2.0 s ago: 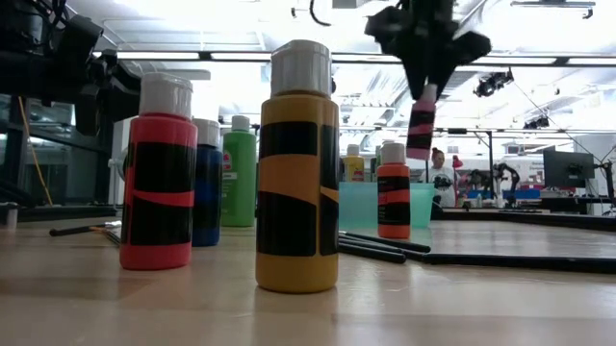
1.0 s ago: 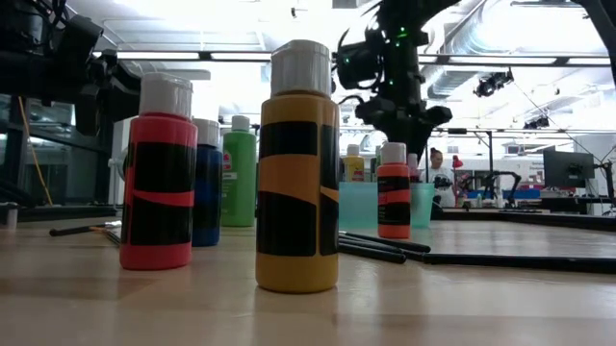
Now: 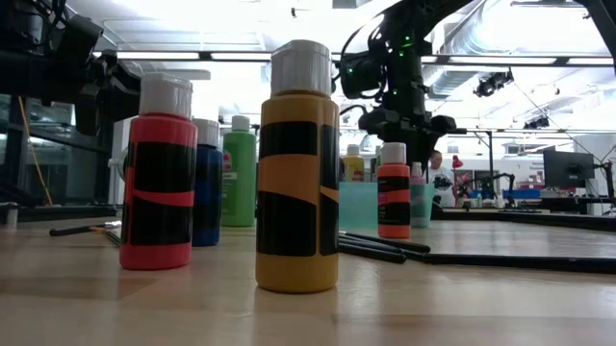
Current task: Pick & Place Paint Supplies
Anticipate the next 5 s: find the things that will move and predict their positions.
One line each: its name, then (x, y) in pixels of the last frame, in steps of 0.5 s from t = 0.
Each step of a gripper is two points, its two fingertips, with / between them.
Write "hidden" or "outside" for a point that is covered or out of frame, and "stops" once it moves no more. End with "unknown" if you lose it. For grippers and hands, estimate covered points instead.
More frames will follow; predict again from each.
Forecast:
small orange paint bottle with black tape: (394, 191) (394, 191) (394, 191) (394, 191) (394, 191) (394, 191) (396, 191) (393, 173) (382, 145) (377, 162) (384, 182)
robot's right gripper: (406, 180)/(417, 180) (400, 179)/(416, 180) (402, 171)/(422, 173) (413, 112)/(438, 123) (382, 126)/(419, 141) (377, 130)/(411, 140) (377, 159)/(410, 163) (393, 157)/(408, 159) (371, 101)/(383, 104) (373, 141)/(383, 141) (383, 164)/(392, 163)

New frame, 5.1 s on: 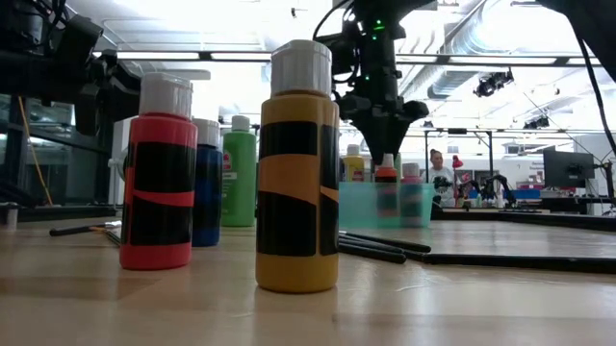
robot's right gripper: (382, 165)/(392, 164) (381, 167)/(390, 167) (381, 167)/(390, 167) (379, 167)/(389, 167) (380, 167)/(390, 167) (381, 174)/(392, 174) (378, 169)/(398, 168) (336, 112)/(356, 122) (299, 129)/(312, 135) (296, 152)/(305, 153) (295, 164)/(304, 163)

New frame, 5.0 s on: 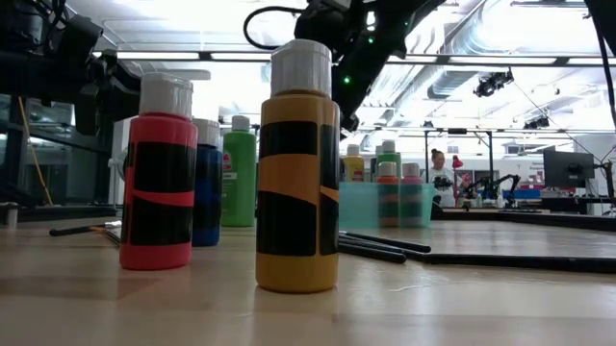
small dark paint bottle: hidden hidden hidden hidden (388, 175) (397, 185) (403, 194) stops
robot's left gripper: (169, 97)/(168, 106) (169, 97)/(168, 106) (169, 96)/(168, 106) (169, 97)/(168, 106) (169, 96)/(168, 106) (169, 97)/(168, 106) (169, 96)/(168, 106) (169, 96)/(168, 106) (169, 97)/(168, 106) (169, 96)/(168, 106) (168, 60)/(165, 62)
robot's right gripper: (295, 164)/(304, 163) (297, 168)/(304, 167) (300, 163)/(304, 163) (342, 130)/(348, 131) (364, 140)/(371, 140) (390, 176)/(399, 176) (394, 183)/(405, 182) (391, 178)/(410, 178) (406, 110)/(426, 119) (428, 42)/(441, 65) (423, 15)/(437, 44)

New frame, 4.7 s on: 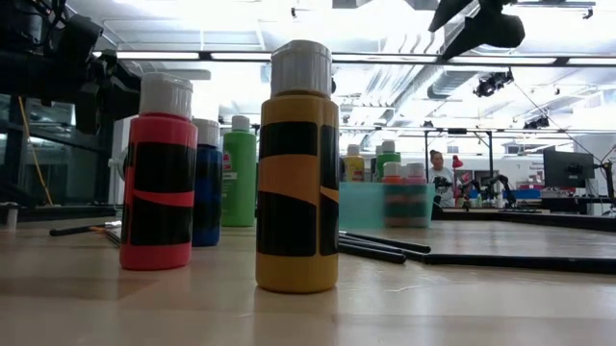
robot's left gripper: (169, 95)/(168, 104) (162, 42)/(153, 39) (174, 55)/(169, 53) (221, 83)/(215, 85) (186, 97)/(181, 101) (186, 98)/(179, 101) (190, 114)/(179, 111) (195, 122)/(183, 122) (191, 126)/(183, 127) (195, 129)/(190, 129) (193, 124)/(189, 123)
robot's right gripper: (429, 33)/(442, 59) (416, 3)/(430, 33) outside/(425, 28) (411, 1)/(425, 29) outside/(424, 28) stops

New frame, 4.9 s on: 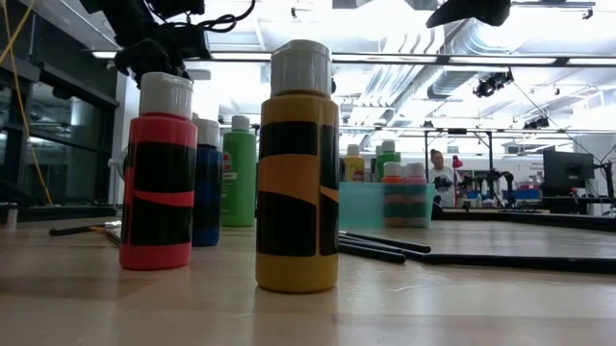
large dark red paint bottle: hidden hidden hidden (346, 143) (345, 161) (353, 178) (357, 184) (361, 182) stops
robot's left gripper: (194, 127)/(190, 126) (213, 58)/(212, 55) (272, 42)/(274, 40) (331, 93)/(334, 92) (346, 125)/(351, 126) (354, 139)/(359, 138) (358, 147)/(364, 147) (361, 146)/(367, 146) (361, 142)/(370, 141) (361, 131)/(370, 130) (330, 80)/(333, 79)
robot's right gripper: outside/(424, 26) outside/(424, 26) outside/(424, 26) (412, 4)/(429, 27) outside/(440, 13) outside/(457, 11) outside/(462, 7) outside/(462, 7) outside/(462, 7) outside/(462, 7) outside/(441, 4)

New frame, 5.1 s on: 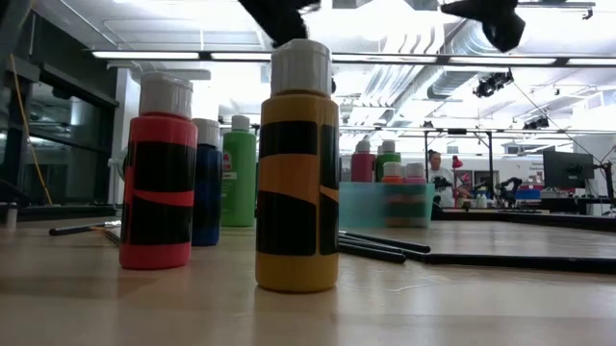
large light green paint bottle: (239, 173) (239, 173) (239, 173) (241, 173) hidden hidden (341, 164) (339, 181) stops
robot's left gripper: (319, 73)/(320, 71) (249, 85)/(241, 83) (243, 127)/(233, 125) (254, 132)/(246, 129) (269, 109)/(266, 106) (310, 74)/(311, 72) (339, 118)/(342, 118) (337, 149)/(341, 149) (337, 148)/(342, 148) (330, 137)/(337, 137) (274, 74)/(269, 71)
robot's right gripper: outside/(440, 7) outside/(454, 15) outside/(453, 16) outside/(454, 15) outside/(454, 17) stops

